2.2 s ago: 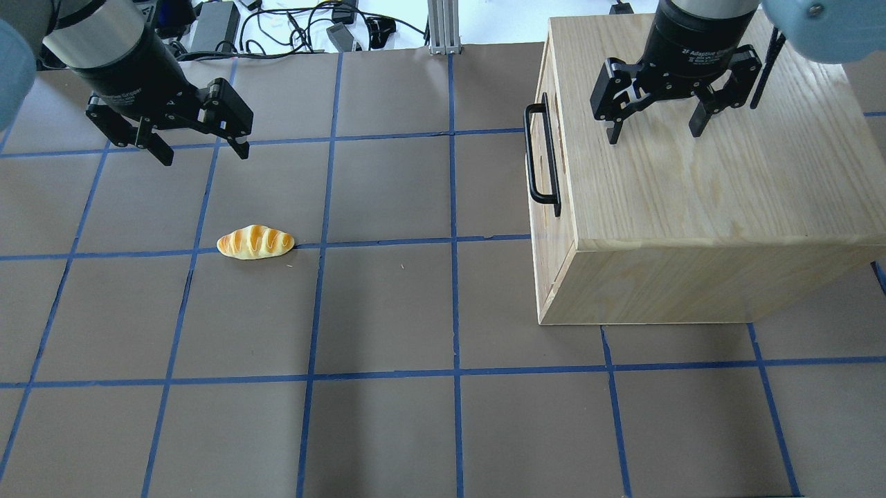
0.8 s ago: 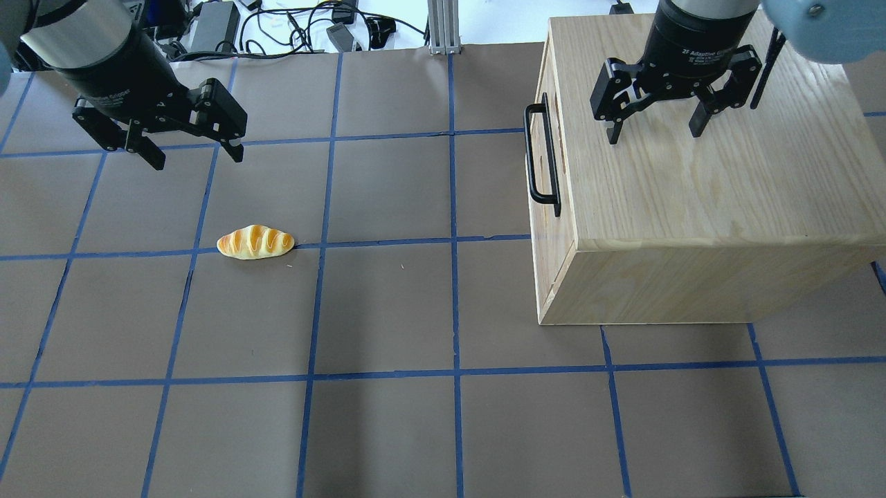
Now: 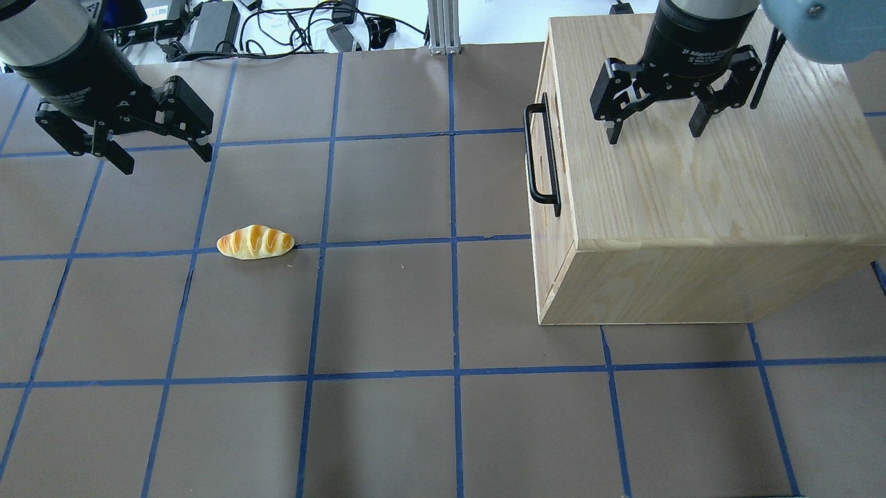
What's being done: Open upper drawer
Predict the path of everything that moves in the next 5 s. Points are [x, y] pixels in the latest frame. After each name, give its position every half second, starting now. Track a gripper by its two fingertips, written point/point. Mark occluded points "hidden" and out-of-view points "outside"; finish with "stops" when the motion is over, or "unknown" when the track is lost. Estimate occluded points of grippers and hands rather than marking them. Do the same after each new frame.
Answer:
robot's left gripper: [134, 167]/[207, 156] [159, 155]/[229, 146] [237, 138]/[304, 129] [325, 135]/[388, 124] [391, 140]/[453, 128] [437, 147]/[498, 135] [465, 159]/[525, 147] [475, 163]/[535, 151] [476, 168]/[536, 156] [481, 171]/[539, 160] [481, 173]/[540, 162]

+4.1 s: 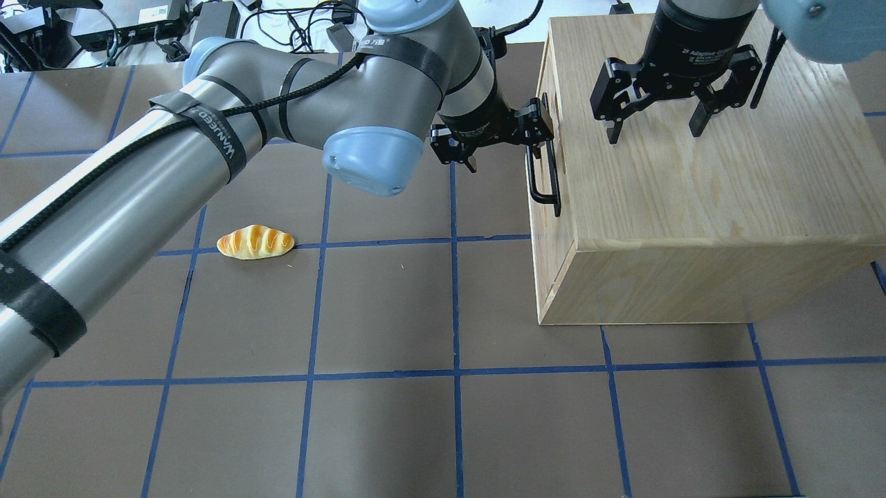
wooden upper drawer with black handle: [673, 158] [673, 158] [673, 158] [673, 158] [670, 158] [665, 158] [659, 158] [651, 158] [643, 158] [635, 159] [626, 159]
robot's left gripper: [477, 169]/[536, 157] [481, 172]/[540, 160] [481, 173]/[539, 163] [478, 171]/[536, 161] [472, 170]/[530, 161] [466, 166]/[524, 158] [462, 165]/[520, 158] [455, 162]/[514, 156] [444, 159]/[502, 153] [436, 159]/[494, 154] [426, 159]/[484, 155]

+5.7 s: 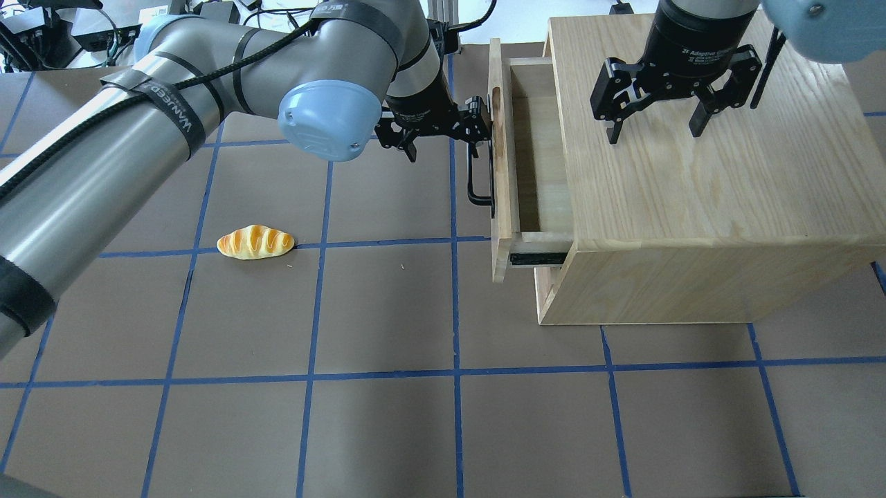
wooden upper drawer with black handle: [615, 159] [612, 159] [612, 159] [611, 159] [607, 159] [596, 159] [593, 159] [589, 160] [584, 160] stops
robot's left gripper: [415, 158]/[472, 155] [413, 157]/[470, 156] [413, 156]/[471, 154] [411, 159]/[469, 157] [410, 159]/[468, 158] [397, 154]/[454, 153] [394, 153]/[450, 153] [389, 151]/[445, 152] [384, 151]/[441, 152] [355, 141]/[416, 143] [271, 108]/[338, 106]

